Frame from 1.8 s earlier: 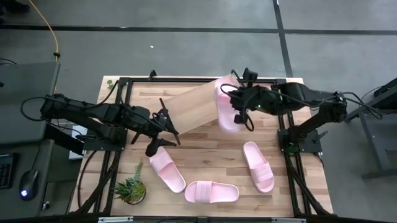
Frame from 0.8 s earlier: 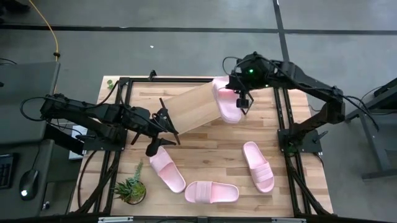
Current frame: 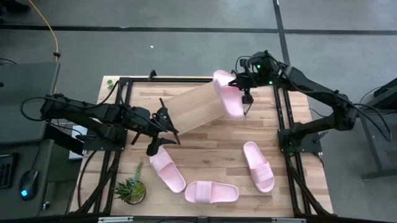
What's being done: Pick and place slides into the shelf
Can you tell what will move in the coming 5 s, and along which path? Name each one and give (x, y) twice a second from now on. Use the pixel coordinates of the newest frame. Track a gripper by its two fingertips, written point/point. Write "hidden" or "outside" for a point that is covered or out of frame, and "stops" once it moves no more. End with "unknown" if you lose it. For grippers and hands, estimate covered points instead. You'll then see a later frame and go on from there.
pink slide sandal: (229, 94) (229, 93) (230, 92) (232, 92) (234, 93) (235, 92) stops
robot's right gripper: (228, 85)/(228, 85) (229, 82)/(229, 82) (227, 81)/(227, 81) (231, 81)/(231, 81) (232, 83)/(232, 83) (235, 84)/(235, 84) (236, 86)/(236, 86) (236, 90)/(236, 84) (236, 92)/(235, 85) (233, 93)/(232, 86) (229, 101)/(228, 94)

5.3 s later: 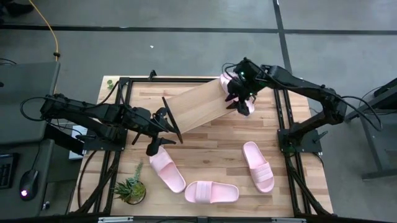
robot's left gripper: (178, 133)/(176, 142) (179, 136)/(177, 145) (178, 149)/(175, 158) (172, 154)/(169, 164) (170, 152)/(169, 161) (166, 161)/(164, 171) (168, 159)/(168, 169) (168, 160)/(169, 169) (168, 163)/(171, 172) (165, 162)/(168, 170) (164, 165)/(168, 174)
robot's right gripper: (226, 109)/(225, 102) (223, 121)/(221, 114) (220, 126)/(218, 119) (218, 135)/(215, 127) (217, 140)/(214, 132) (215, 138)/(214, 129) (213, 133)/(212, 125) (211, 137)/(211, 128) (212, 143)/(212, 134) (212, 143)/(212, 135) (214, 150)/(213, 142)

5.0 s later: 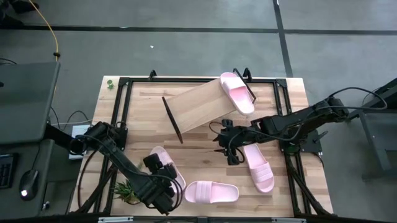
robot's left gripper: (164, 165)/(168, 174) (161, 166)/(164, 174) (163, 166)/(166, 174) (160, 164)/(163, 172) (161, 163)/(164, 171) (163, 163)/(166, 171) (159, 158)/(162, 165) (159, 158)/(162, 164) (160, 161)/(160, 161) (160, 161)/(160, 161) (157, 159)/(157, 159)

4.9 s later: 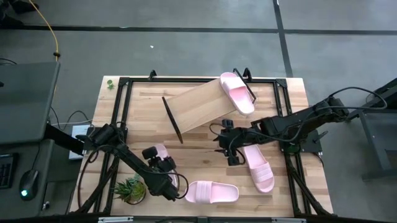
pink slide sandal: (166, 168) (170, 170) (176, 163) (183, 152) (188, 147) (192, 142) (193, 139) (194, 138) (194, 139) (195, 140) (197, 141)
robot's left gripper: (157, 159)/(157, 159) (165, 159)/(165, 159) (174, 150)/(174, 150) (179, 139)/(179, 139) (188, 136)/(188, 137) (190, 127)/(190, 128) (192, 123)/(192, 124) (193, 122)/(193, 124) (193, 122)/(193, 124) (199, 126)/(199, 127) (200, 126)/(200, 127)
robot's right gripper: (214, 150)/(213, 142) (216, 147)/(216, 138) (219, 143)/(219, 134) (221, 148)/(221, 139) (221, 148)/(221, 140) (222, 152)/(222, 144) (211, 159)/(211, 151) (208, 159)/(208, 151) (204, 166)/(204, 159) (202, 161)/(202, 154) (198, 164)/(197, 156)

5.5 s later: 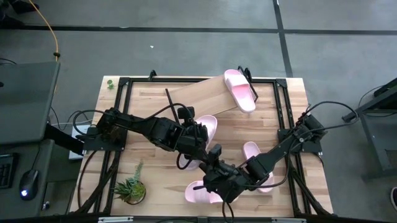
pink slide sandal: (198, 142) (197, 142) (196, 135) (204, 141) (207, 134) (205, 117) (207, 92) (212, 85) (216, 80) stops
robot's left gripper: (200, 127)/(200, 128) (197, 127)/(198, 128) (193, 122)/(194, 124) (184, 111)/(186, 121) (180, 120)/(181, 129) (177, 130)/(177, 140) (176, 131)/(176, 140) (177, 129)/(177, 138) stops
robot's right gripper: (196, 161)/(196, 155) (195, 159)/(195, 158) (198, 156)/(198, 154) (204, 154)/(204, 152) (211, 146)/(211, 145) (209, 126)/(209, 125) (211, 100)/(210, 99) (216, 89)/(215, 87) (224, 87)/(223, 85) (223, 86)/(222, 84) (224, 84)/(223, 82)

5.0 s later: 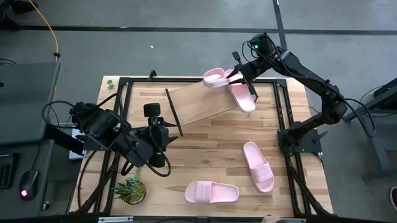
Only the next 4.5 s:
pink slide sandal: (216, 79) (217, 79) (218, 85) (221, 88) (222, 89) (222, 88) (222, 88) (222, 89) (220, 92) (219, 94)
robot's right gripper: (224, 84)/(223, 82) (224, 83)/(223, 81) (226, 89)/(225, 87) (232, 95)/(230, 93) (232, 96)/(231, 93) (234, 96)/(231, 91) (235, 97)/(232, 91) (236, 99)/(233, 92) (241, 95)/(240, 88) (236, 98)/(235, 91)

